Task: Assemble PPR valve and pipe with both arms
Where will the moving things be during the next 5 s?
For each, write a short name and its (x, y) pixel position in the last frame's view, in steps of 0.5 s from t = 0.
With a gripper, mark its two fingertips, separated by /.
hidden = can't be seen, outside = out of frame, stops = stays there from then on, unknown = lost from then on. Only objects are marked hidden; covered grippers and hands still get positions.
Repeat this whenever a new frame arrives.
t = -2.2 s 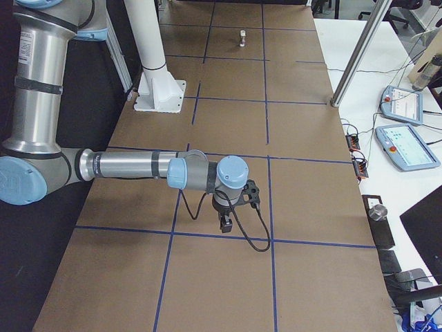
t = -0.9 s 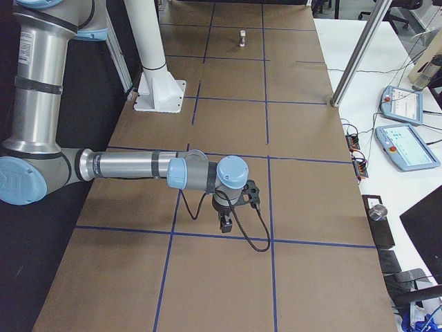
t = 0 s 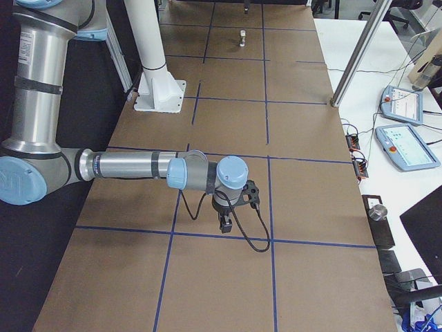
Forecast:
white PPR valve: (242, 38) (242, 38) (242, 38) (242, 38) (242, 38) (243, 40) (242, 51) (242, 68) (242, 85) (242, 93) (242, 93)
robot's left gripper: (247, 11)/(245, 16) (245, 24)/(245, 30) (243, 28)/(242, 35) (242, 30)/(241, 36) (241, 33)/(241, 37) (242, 33)/(242, 35) (239, 48)/(240, 50) (237, 71)/(240, 74) (241, 84)/(244, 87) (240, 88)/(243, 91) (240, 87)/(244, 92)

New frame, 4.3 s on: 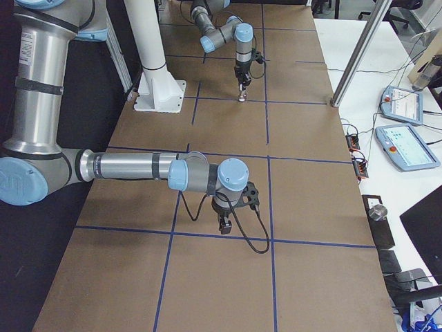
robot's left gripper: (241, 87)/(244, 90) (239, 88)/(243, 92) (240, 83)/(246, 90) (238, 69)/(241, 78) (240, 48)/(238, 57) (242, 22)/(239, 29) (239, 2)/(237, 8) outside/(235, 2) stops
robot's right gripper: (217, 205)/(222, 228) (216, 205)/(221, 228) (216, 205)/(221, 229) (219, 203)/(224, 226) (226, 196)/(233, 218) (232, 189)/(241, 210) (241, 173)/(250, 193) (243, 153)/(249, 171) (229, 166)/(235, 182) (224, 176)/(231, 192) (226, 181)/(230, 189)

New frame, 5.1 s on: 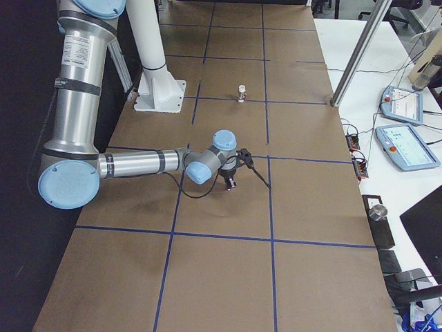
small metal pipe fitting: (230, 186) (236, 167) (241, 144) (242, 115) (243, 87) (243, 75) (243, 77) (243, 79) (243, 81) stops
robot's right gripper: (227, 181)/(230, 187) (231, 169)/(234, 174) (242, 138)/(245, 143) (243, 100)/(244, 104) (240, 75)/(241, 78) (241, 72)/(242, 75) (241, 75)/(242, 78) (242, 78)/(244, 81) (242, 80)/(243, 83) stops

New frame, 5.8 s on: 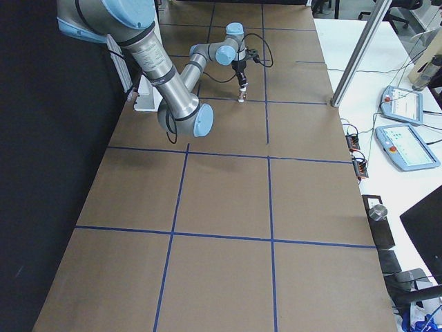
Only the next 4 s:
robot's right gripper: (241, 85)/(242, 88) (239, 82)/(243, 90) (239, 78)/(244, 88) (248, 74)/(253, 86) (259, 95)/(266, 108) (262, 134)/(273, 148) (243, 185)/(255, 203) (222, 211)/(229, 234) (221, 212)/(227, 235)

